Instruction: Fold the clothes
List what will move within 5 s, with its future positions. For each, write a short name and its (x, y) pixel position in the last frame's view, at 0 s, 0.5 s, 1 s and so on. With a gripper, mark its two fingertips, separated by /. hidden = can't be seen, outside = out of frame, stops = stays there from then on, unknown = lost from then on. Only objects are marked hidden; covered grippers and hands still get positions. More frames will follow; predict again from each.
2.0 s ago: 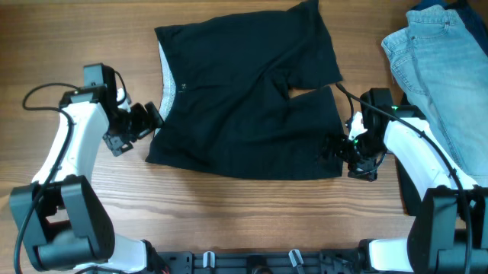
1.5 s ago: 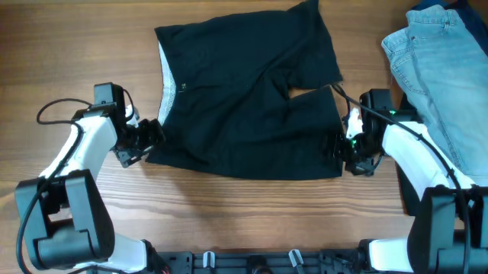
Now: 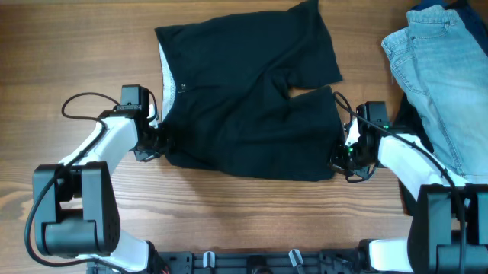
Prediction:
black shorts: (249, 99) (250, 98) (250, 98) (250, 97) (244, 96) (237, 94) (233, 95) (238, 104) (232, 104) (226, 100) (226, 100)
robot's left gripper: (165, 148)/(165, 148) (154, 142)/(154, 142) (154, 157)/(154, 157) (140, 124)/(140, 124) (120, 94)/(121, 94) (125, 93)/(125, 93) (128, 140)/(128, 140) (127, 150)/(127, 150) (120, 110)/(121, 110) (101, 95)/(126, 67) (92, 89)/(124, 68)
robot's right gripper: (330, 167)/(330, 167) (357, 146)/(358, 146) (369, 132)/(369, 132) (321, 54)/(322, 54) (296, 38)/(296, 38) (311, 34)/(311, 34) (341, 92)/(341, 92) (323, 75)/(323, 75) (296, 51)/(296, 51) (278, 50)/(305, 43) (274, 53)/(303, 45)

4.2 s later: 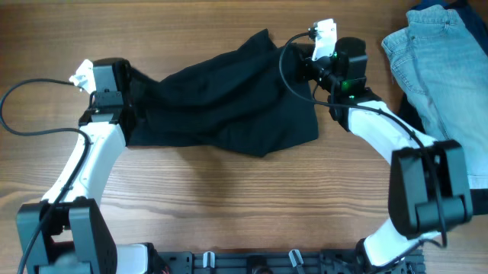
black shorts: (227, 100) (226, 100) (226, 100) (226, 100) (226, 100) (226, 100) (226, 100) (226, 100) (226, 100) (221, 97) (217, 95)
robot's left gripper: (107, 98)/(123, 80) (95, 96)/(123, 71) (96, 85)/(130, 66) (120, 85)/(156, 78) (150, 109)/(157, 108) (132, 53)/(138, 51) (127, 84)/(143, 80) (127, 100)/(149, 96) (141, 106)/(149, 105) (139, 70)/(139, 70) (118, 56)/(145, 49)
robot's right gripper: (292, 47)/(294, 46) (277, 50)/(305, 43) (274, 55)/(303, 47) (274, 68)/(303, 57) (274, 72)/(302, 60) stops

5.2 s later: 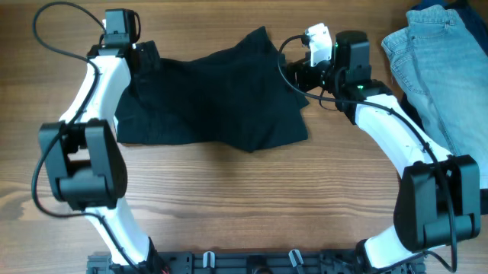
black shorts: (217, 95) (217, 95) (217, 95) (216, 93) (213, 83) (217, 80) stops
robot's left gripper: (112, 67)/(147, 58) (104, 57)/(145, 43) (107, 59)/(148, 45) (107, 59)/(148, 45) (107, 59)/(148, 45) (107, 61)/(148, 48) (112, 78)/(152, 64) (113, 84)/(149, 70) (107, 87)/(139, 74) (110, 71)/(140, 60) (131, 55)/(143, 52)
robot's right gripper: (277, 66)/(307, 54) (272, 67)/(295, 60) (271, 63)/(290, 60) (267, 61)/(268, 61) (273, 14)/(273, 14) (266, 16)/(291, 17) (289, 7)/(316, 6) (294, 49)/(323, 50) (275, 68)/(292, 67) (274, 71)/(293, 70) (274, 73)/(293, 72)

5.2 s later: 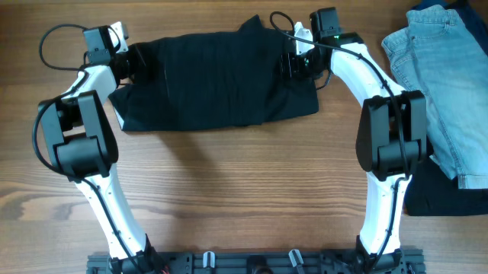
black shorts: (218, 79) (218, 83) (201, 91) (190, 94) (190, 94) (190, 94) (190, 94) (235, 79) (249, 77) stops
robot's left gripper: (140, 55)/(140, 55) (127, 48)/(127, 48) (93, 86)/(93, 86) (76, 113)/(108, 94) (65, 86)/(101, 62) (80, 88)/(119, 67) (82, 92)/(121, 71) (115, 91)/(153, 75) (144, 96)/(177, 83) (140, 101)/(170, 86) (145, 92)/(172, 82)
robot's right gripper: (274, 73)/(293, 72) (272, 71)/(294, 70) (272, 71)/(295, 70) (270, 71)/(294, 69) (261, 70)/(287, 66) (242, 74)/(270, 64) (252, 71)/(253, 71) (302, 61)/(303, 61) (303, 67)/(333, 71) (309, 57)/(341, 62) (308, 58)/(341, 62)

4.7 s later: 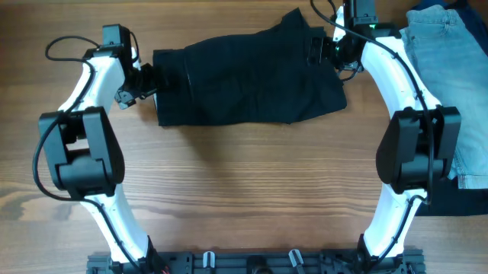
black shorts: (250, 77) (251, 77) (258, 78) (239, 86) (220, 93) (215, 97) (229, 97) (243, 96) (249, 96) stops
robot's left gripper: (134, 99)/(164, 86) (158, 88)/(176, 82) (172, 94)/(172, 94) (147, 107)/(148, 107) (127, 91)/(128, 91) (144, 72)/(144, 72) (199, 71)/(200, 71) (246, 72)/(247, 72) (259, 75)/(260, 75) (249, 68)/(275, 74) (203, 87)/(232, 90)
robot's right gripper: (308, 57)/(341, 62) (308, 58)/(341, 63) (308, 59)/(340, 63) (302, 61)/(323, 64) (284, 66)/(284, 66) (272, 93)/(272, 93) (274, 93)/(274, 93) (283, 91)/(283, 91) (291, 87)/(291, 88) (308, 71)/(308, 71) (297, 77)/(317, 84)

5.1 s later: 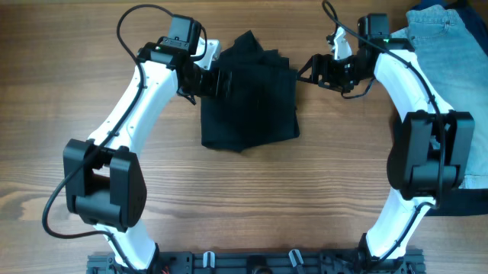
black shorts: (249, 96) (249, 96) (249, 96) (247, 95) (191, 90) (125, 85) (110, 74) (107, 73) (106, 72) (98, 65) (95, 62)
robot's left gripper: (201, 87)/(230, 90) (257, 88)/(284, 109) (272, 101)/(295, 125) (280, 115)/(297, 136) (262, 103)/(263, 103) (156, 61)/(156, 61) (108, 34)/(133, 20) (107, 67)/(141, 51) (99, 92)/(130, 76) (94, 89)/(125, 77) (82, 80)/(115, 71)
robot's right gripper: (299, 77)/(319, 84) (313, 72)/(338, 80) (347, 63)/(370, 79) (347, 63)/(370, 79) (347, 62)/(371, 78) (343, 60)/(367, 75) (333, 59)/(358, 72) stops

